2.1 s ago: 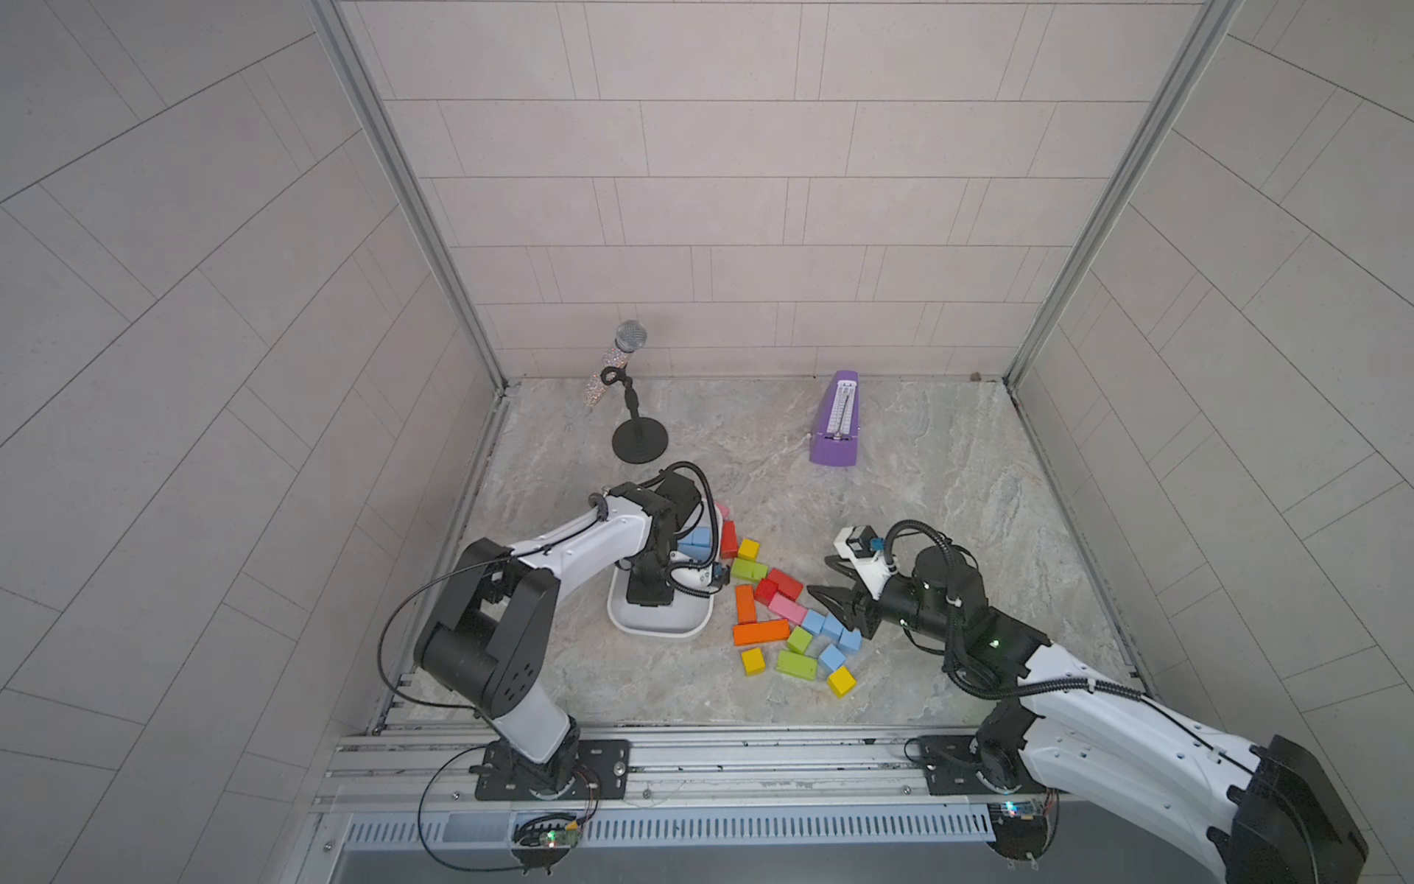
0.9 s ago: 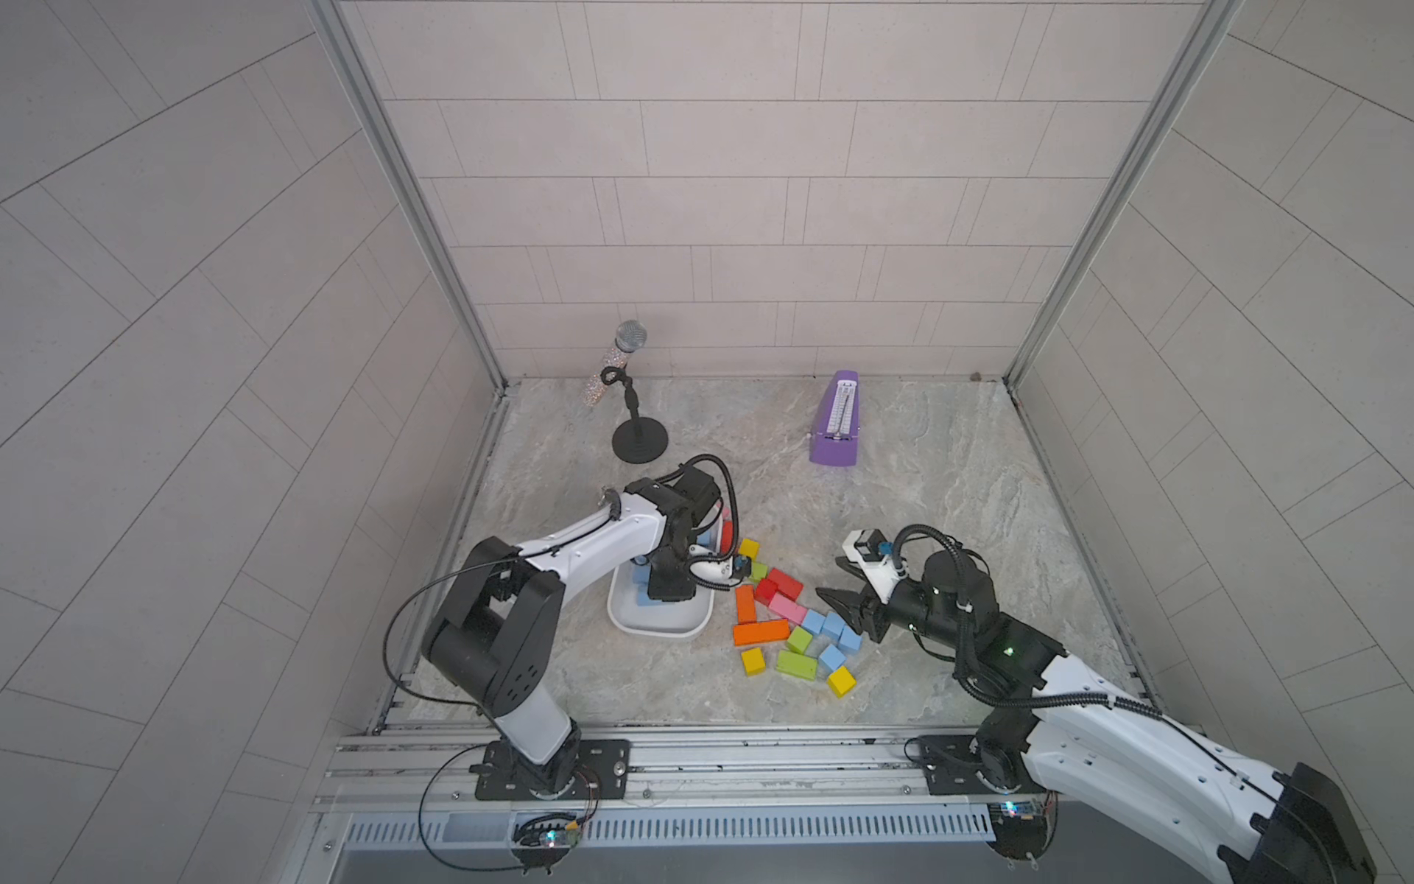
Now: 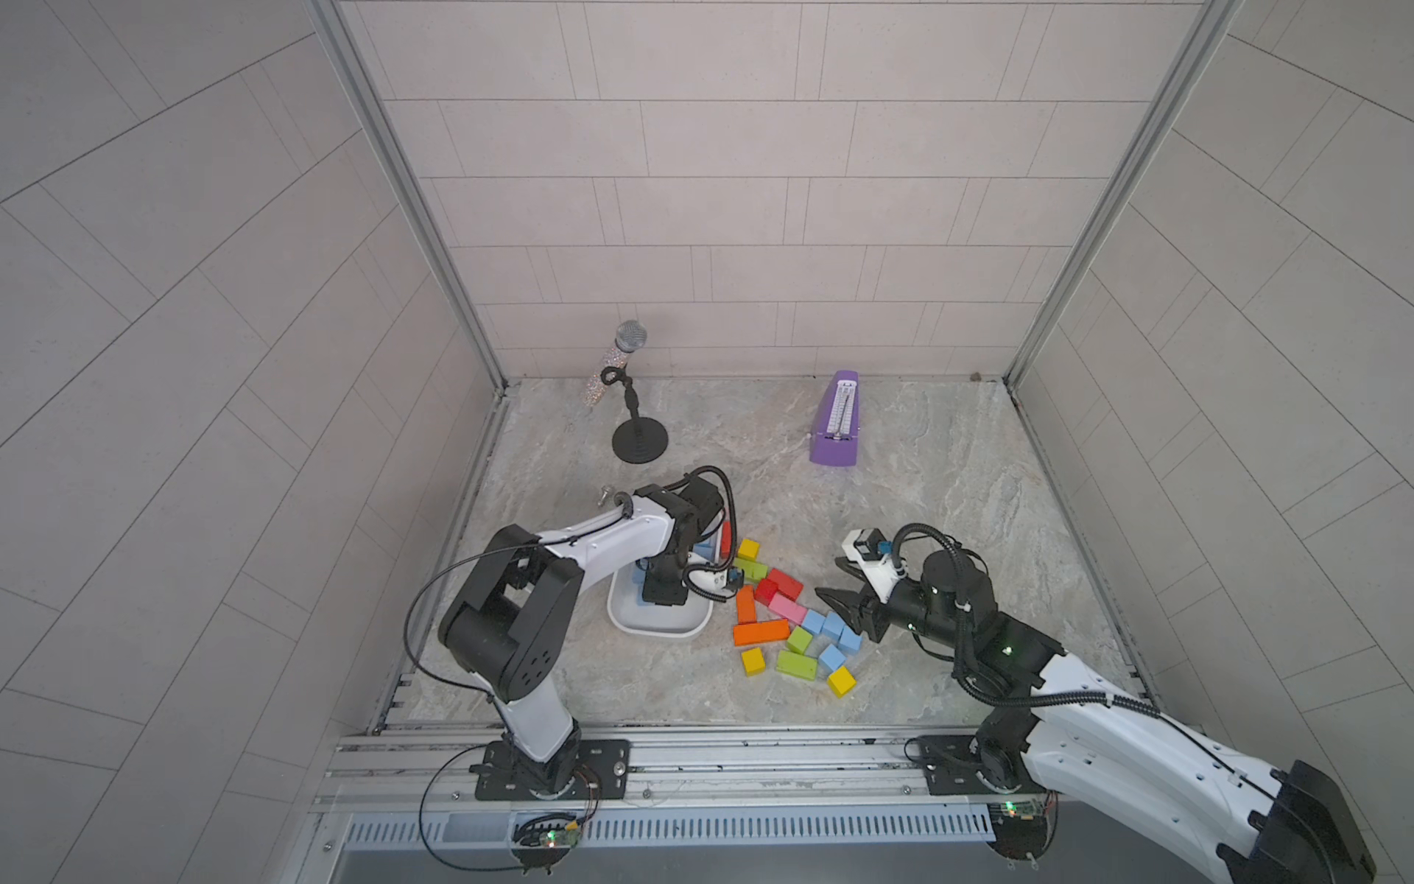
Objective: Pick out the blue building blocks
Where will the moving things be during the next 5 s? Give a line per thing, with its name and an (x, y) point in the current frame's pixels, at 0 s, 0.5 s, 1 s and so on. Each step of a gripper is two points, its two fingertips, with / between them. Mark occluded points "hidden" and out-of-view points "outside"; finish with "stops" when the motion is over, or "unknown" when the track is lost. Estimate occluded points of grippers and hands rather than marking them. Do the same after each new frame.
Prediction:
blue cube: (848, 641) (848, 641) (848, 641) (848, 641) (848, 641) hidden hidden hidden hidden hidden (694, 594)
left gripper: (647, 599)/(683, 601) (644, 599)/(681, 599) (648, 576)/(679, 555) (653, 566)/(682, 538) (657, 566)/(685, 537) (658, 566)/(687, 537) (641, 554)/(664, 525) (592, 526)/(598, 497) (580, 524)/(583, 495) (582, 525)/(586, 496) (592, 531)/(602, 502)
right gripper: (815, 590)/(835, 561) (812, 583)/(833, 556) (834, 592)/(824, 565) (849, 630)/(835, 596) (848, 642)/(835, 606) (848, 646)/(835, 611) (812, 624)/(795, 590) (704, 597)/(682, 567) (679, 608)/(655, 583) (678, 603)/(653, 578) (704, 597)/(680, 573)

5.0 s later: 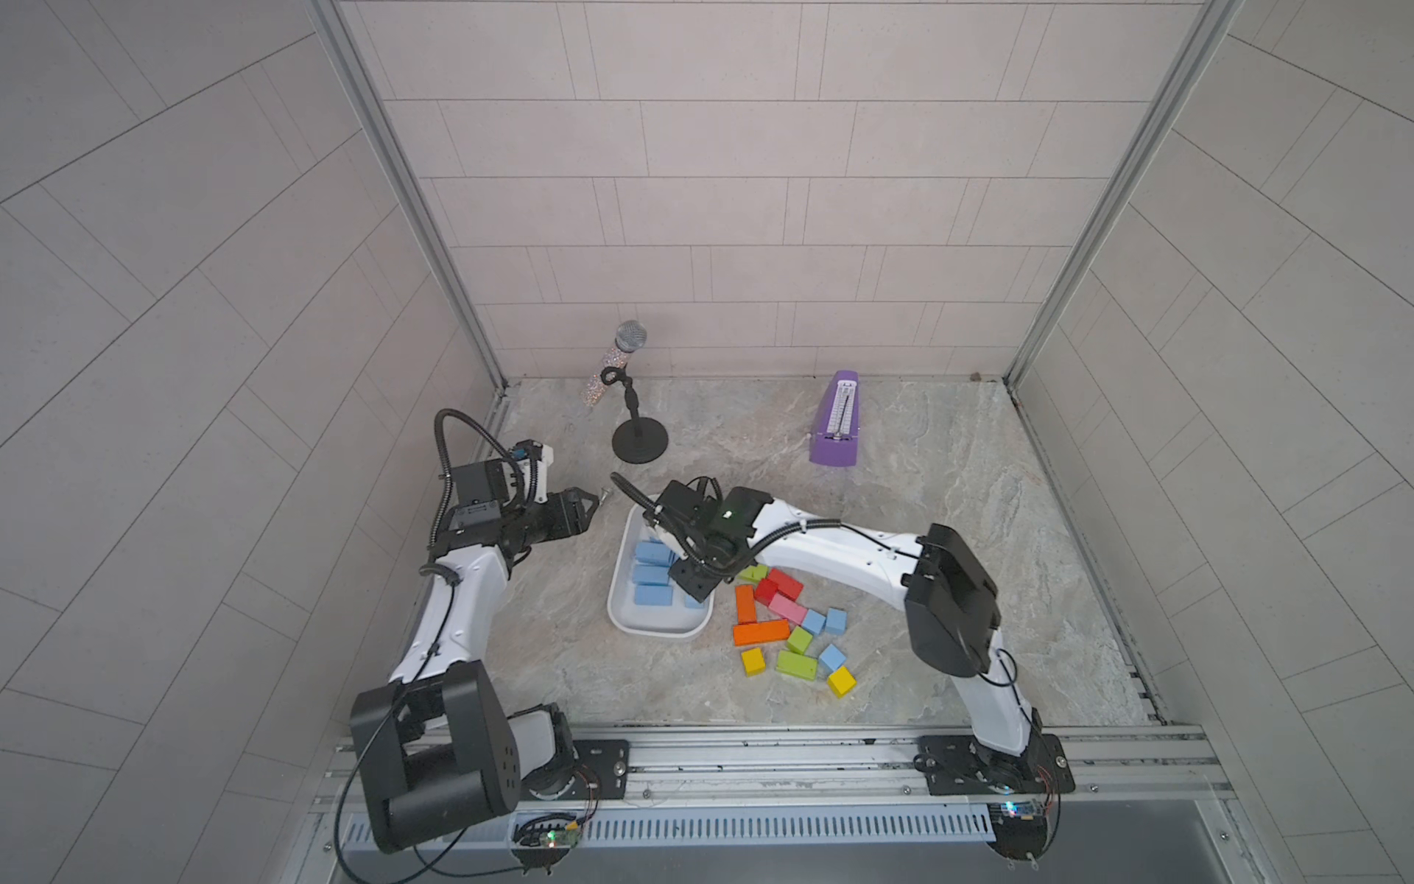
blue cube: (813, 621) (813, 621) (813, 621) (813, 621) hidden hidden hidden hidden hidden hidden (674, 597)
left gripper: (588, 528)/(597, 499) (656, 564)/(685, 535) (727, 584)/(766, 585) (764, 610)/(800, 619) (779, 625)/(815, 634) (784, 623)/(819, 632) (710, 578)/(752, 576) (641, 595)/(681, 588) (636, 603)/(674, 596) (646, 607)/(685, 598) (647, 599)/(686, 592)
right gripper: (696, 599)/(672, 575) (811, 575)/(791, 550) (885, 597)/(868, 567) (902, 609)/(885, 573) (908, 614)/(888, 575) (910, 616)/(890, 577) (848, 602)/(828, 575) (792, 596)/(771, 571) stops

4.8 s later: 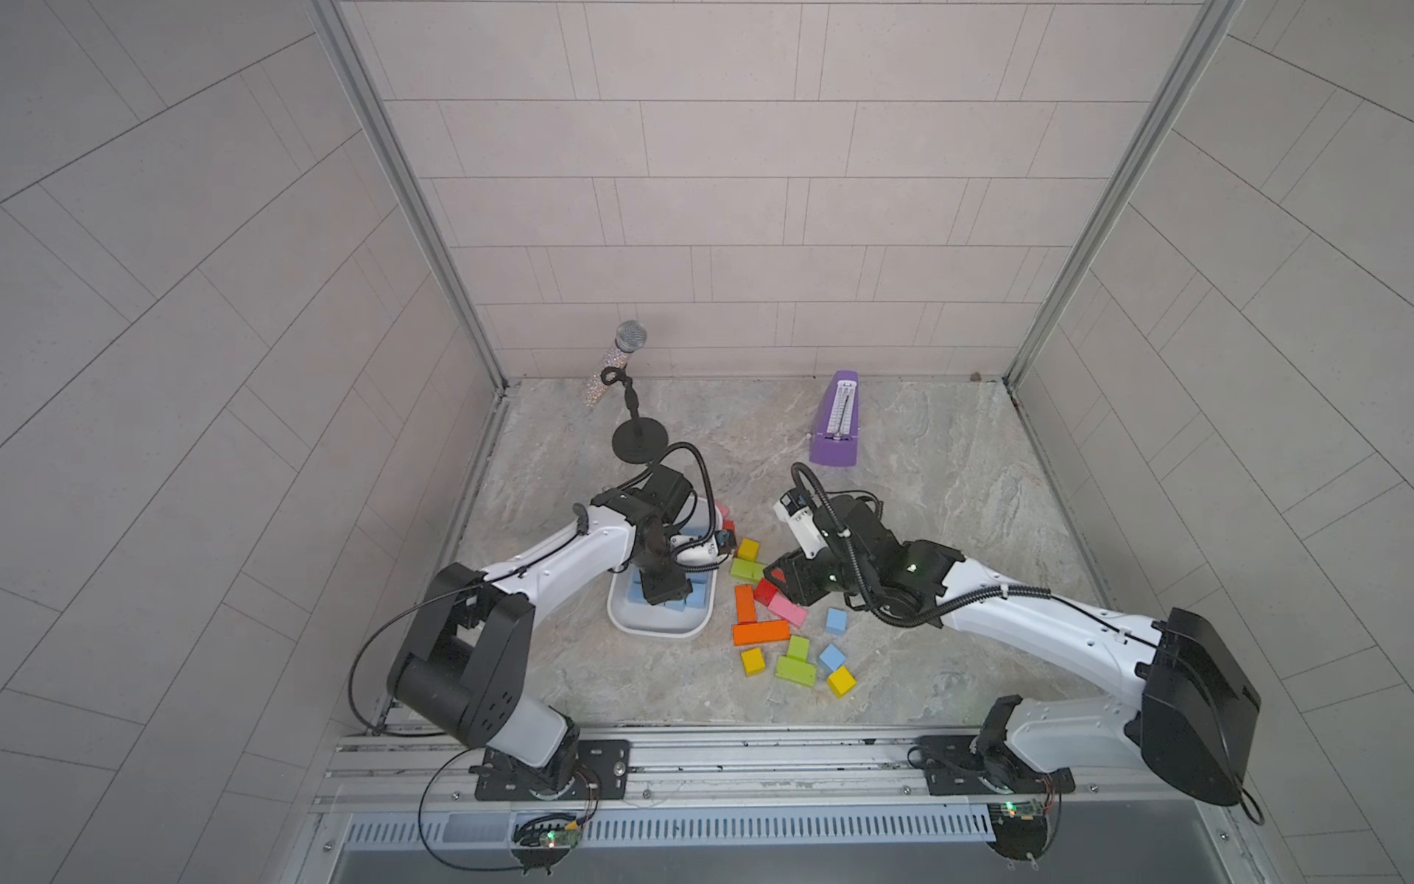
left gripper: (650, 601)/(689, 594) (641, 594)/(681, 586) (643, 600)/(683, 591) (645, 606)/(685, 597) (693, 594)/(733, 591) (771, 613)/(811, 617) (805, 628)/(844, 633) (785, 615)/(823, 618) (688, 568)/(729, 565) (636, 577)/(676, 575) (639, 572)/(679, 570)
right gripper: (789, 597)/(767, 572) (793, 599)/(771, 575) (798, 598)/(776, 573) (802, 597)/(780, 572) (863, 590)/(843, 564) (912, 599)/(893, 573) (922, 606)/(905, 580) (912, 605)/(893, 579) (858, 591)/(836, 566) (828, 572)/(806, 547) (824, 570)/(802, 545)

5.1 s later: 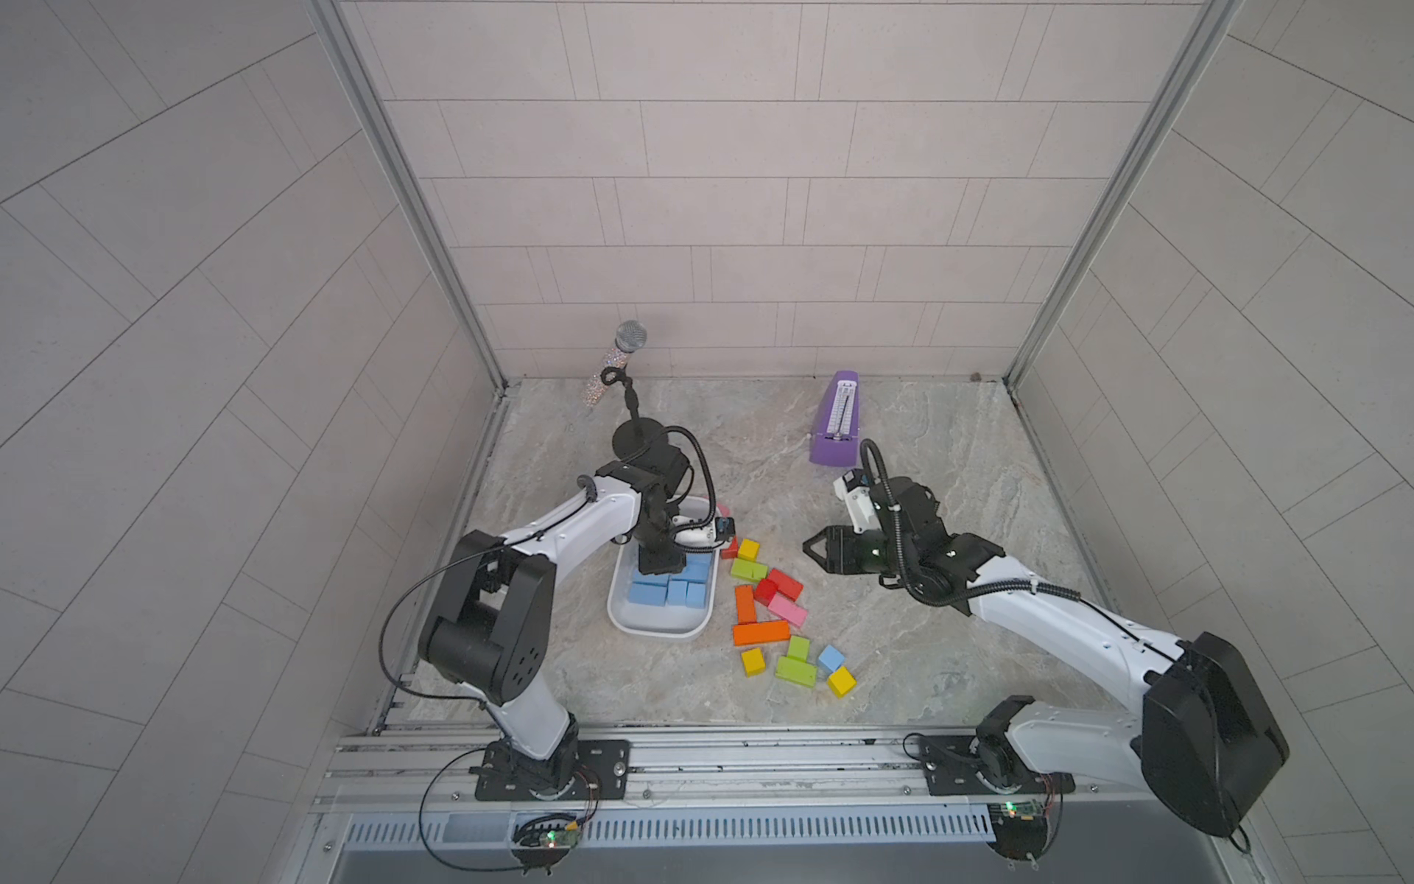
blue cube: (831, 656) (831, 656) (831, 656) (831, 656) hidden hidden hidden hidden hidden hidden (674, 566)
left gripper: (643, 570)/(683, 568) (645, 575)/(685, 575) (660, 568)/(698, 558) (669, 554)/(698, 529) (649, 534)/(668, 504) (637, 528)/(652, 495) (625, 522)/(636, 486) (594, 515)/(603, 477) (601, 517)/(612, 480) (617, 534)/(630, 505) (632, 550)/(649, 531)
right gripper: (824, 570)/(802, 546) (826, 570)/(804, 546) (833, 586)/(814, 561) (840, 639)/(823, 605) (823, 670)/(797, 641) (808, 641)/(782, 610) (793, 612)/(767, 579) (707, 594)/(683, 561) (698, 590)/(674, 564) (726, 586)/(704, 564) (753, 583)/(735, 564)

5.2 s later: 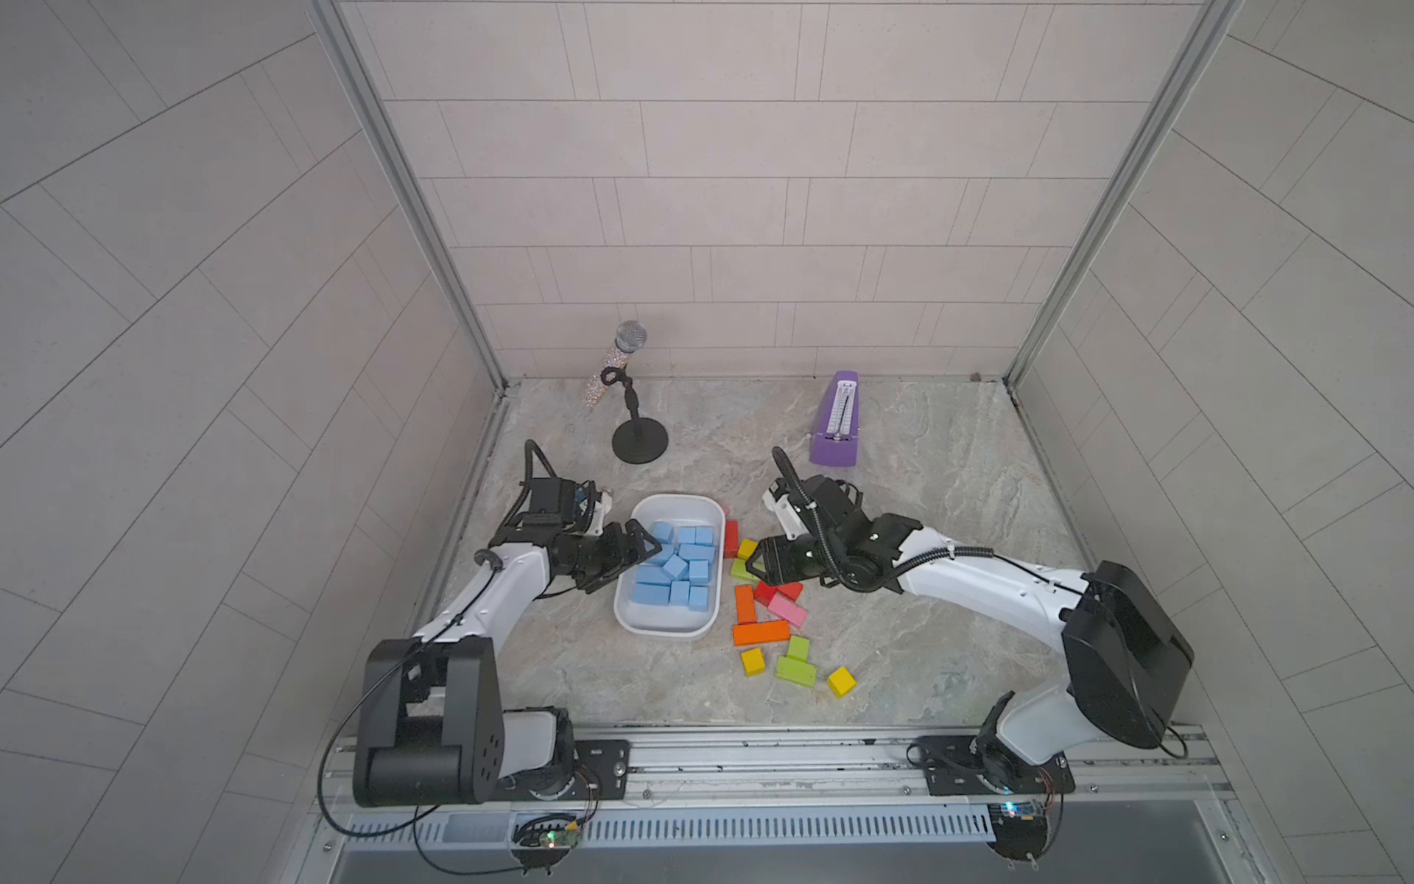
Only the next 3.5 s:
white plastic tray: (669, 566) (689, 563) (709, 561) (720, 559) stops
blue cube: (698, 597) (720, 594) (742, 592) (756, 590) stops
blue cube: (678, 592) (699, 588) (719, 584) (731, 581) stops
blue cube: (683, 570) (706, 565) (729, 560) (742, 557) stops
blue cube: (674, 566) (693, 562) (711, 559) (722, 557) stops
long blue block: (650, 594) (671, 593) (692, 591) (705, 590) stops
long blue block: (654, 575) (672, 574) (690, 573) stops
long blue block: (656, 552) (671, 552) (685, 551) stops
blue cube: (663, 533) (675, 532) (687, 531) stops
long blue block: (696, 535) (709, 531) (721, 526) stops
long blue block: (696, 552) (711, 547) (727, 542) stops
blue cube: (698, 572) (718, 572) (737, 572) (749, 572) stops
long red block: (731, 537) (744, 533) (757, 529) stops
yellow cube: (749, 548) (761, 546) (773, 545) stops
long green block: (749, 570) (762, 568) (774, 565) stops
long red block: (784, 583) (795, 583) (806, 582) stops
red cube: (764, 592) (776, 590) (788, 587) stops
short orange block: (745, 603) (759, 599) (773, 595) stops
left gripper: (639, 557)/(656, 541) (627, 556)/(637, 533) (615, 555)/(617, 524) (610, 547)/(607, 511) (614, 530)/(609, 495) stops
right gripper: (764, 581)/(747, 564) (830, 563)/(821, 540) (895, 546)/(895, 516) (931, 533)/(935, 499) (921, 530)/(926, 495) stops

